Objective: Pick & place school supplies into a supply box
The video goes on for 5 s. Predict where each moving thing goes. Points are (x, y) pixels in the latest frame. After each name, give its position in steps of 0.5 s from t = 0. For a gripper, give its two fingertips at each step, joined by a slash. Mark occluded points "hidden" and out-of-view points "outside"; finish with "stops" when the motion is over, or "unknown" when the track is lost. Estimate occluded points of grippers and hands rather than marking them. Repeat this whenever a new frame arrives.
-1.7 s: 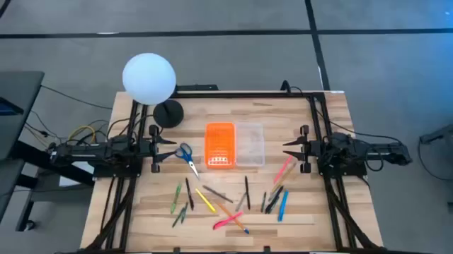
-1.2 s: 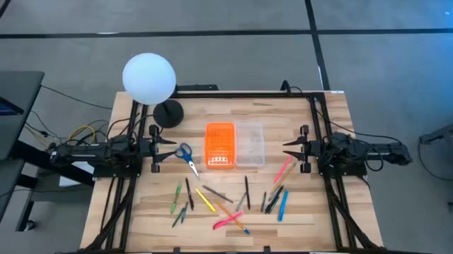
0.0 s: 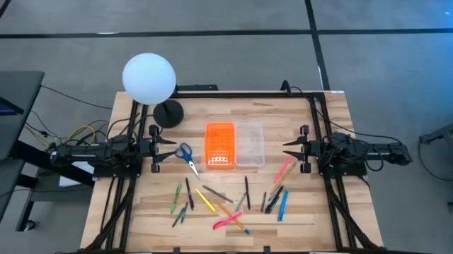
blue-handled scissors: (187, 159) (187, 159) (187, 159) (187, 159) (187, 159) (187, 159) (187, 159) hidden hidden (176, 179) (176, 179)
black pen: (190, 194) (190, 194) (190, 194) (190, 194) (190, 194) (190, 194) (190, 194) (181, 197) (171, 200) stops
light green pen: (176, 198) (176, 198) (176, 198) (176, 198) (176, 198) (176, 198) (176, 198) (170, 202) (162, 207) stops
robot's left gripper: (177, 144)/(178, 151) (177, 143)/(177, 151) (177, 140)/(177, 146) (180, 152)/(179, 158) (185, 158)/(184, 165) (185, 151)/(185, 158) (186, 144)/(185, 150) (184, 143)/(183, 150) (179, 156)/(178, 162) (179, 153)/(179, 159) (172, 159)/(172, 166)

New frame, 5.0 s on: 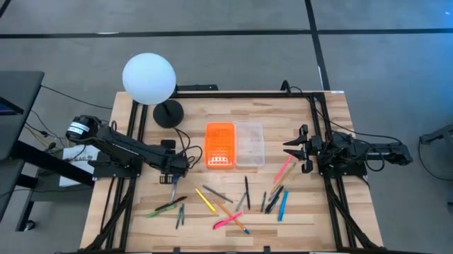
robot's left gripper: (172, 159)/(172, 166) (174, 164)/(174, 171) (175, 159)/(175, 166) (179, 165)/(175, 170) (188, 170)/(183, 173) (186, 160)/(183, 166) (177, 158)/(179, 164) (169, 161)/(170, 162) (169, 157)/(171, 160) (169, 151)/(174, 158) (178, 156)/(178, 164)

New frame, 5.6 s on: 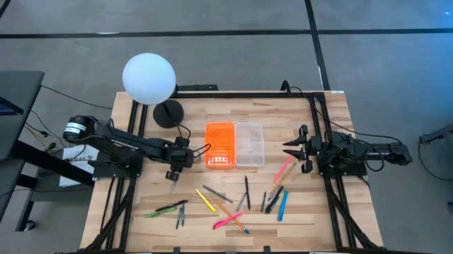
blue-handled scissors: (176, 169) (178, 163) (176, 159) (174, 163) hidden hidden hidden (175, 165) stops
robot's left gripper: (187, 158)/(185, 164) (185, 152)/(186, 158) (183, 150)/(185, 155) (182, 158)/(185, 162) (182, 174)/(184, 179) (181, 178)/(182, 184) (167, 181)/(169, 187) (167, 181)/(170, 186) (156, 176)/(160, 184) (158, 173)/(161, 182) (163, 170)/(166, 178)

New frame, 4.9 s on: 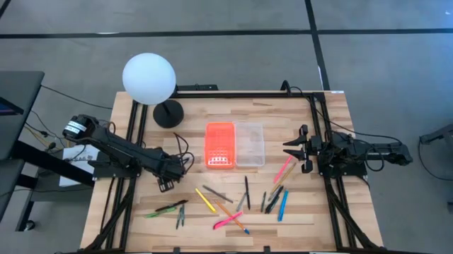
blue-handled scissors: (176, 165) (176, 165) (175, 165) (178, 163) (195, 154) (213, 144) (228, 139) (237, 141) (247, 143) (251, 145) (250, 147)
robot's left gripper: (163, 169)/(166, 177) (160, 171)/(162, 180) (161, 176)/(162, 178) (161, 175)/(162, 178) (170, 176)/(170, 178) (199, 160)/(200, 163) (229, 143)/(230, 145) (244, 150)/(246, 151) (244, 148)/(247, 150) (241, 149)/(246, 152) (238, 160)/(240, 165)

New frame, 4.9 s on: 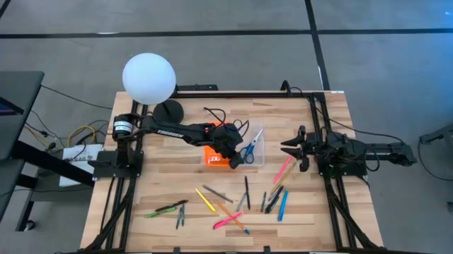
robot's left gripper: (241, 159)/(244, 163) (224, 151)/(226, 158) (204, 151)/(207, 158) (190, 160)/(193, 166) (189, 164)/(192, 170) (175, 187)/(176, 194) (178, 197)/(179, 204) (179, 194)/(180, 201) (179, 189)/(180, 197) (180, 189)/(181, 196) (181, 186)/(183, 194)
robot's right gripper: (280, 148)/(280, 144) (277, 136)/(279, 133) (271, 134)/(273, 131) (264, 131)/(267, 128) (260, 129)/(262, 126) (256, 136)/(258, 132) (257, 141)/(258, 136) (258, 158)/(259, 153) (278, 171)/(277, 166) (283, 173)/(283, 168) (285, 171)/(285, 168)

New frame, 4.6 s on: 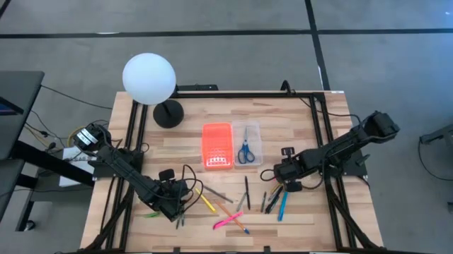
pink highlighter: (283, 168) hidden hidden hidden hidden (259, 143) (247, 140) (248, 141) (252, 141) hidden (254, 141)
robot's left gripper: (180, 189)/(181, 196) (182, 186)/(183, 193) (183, 184)/(184, 192) (183, 184)/(185, 191) (184, 183)/(185, 190) (184, 182)/(186, 189) (185, 181)/(187, 188) (185, 181)/(187, 188) (185, 181)/(187, 188) (200, 192)/(199, 200) (206, 196)/(203, 203)
robot's right gripper: (284, 173)/(283, 168) (285, 171)/(285, 169) (285, 169)/(285, 169) (287, 165)/(287, 165) (284, 153)/(284, 153) (254, 142)/(254, 142) (243, 138)/(243, 138) (243, 141)/(243, 141) (242, 142)/(244, 139) (247, 158)/(246, 154) (257, 178)/(257, 173)

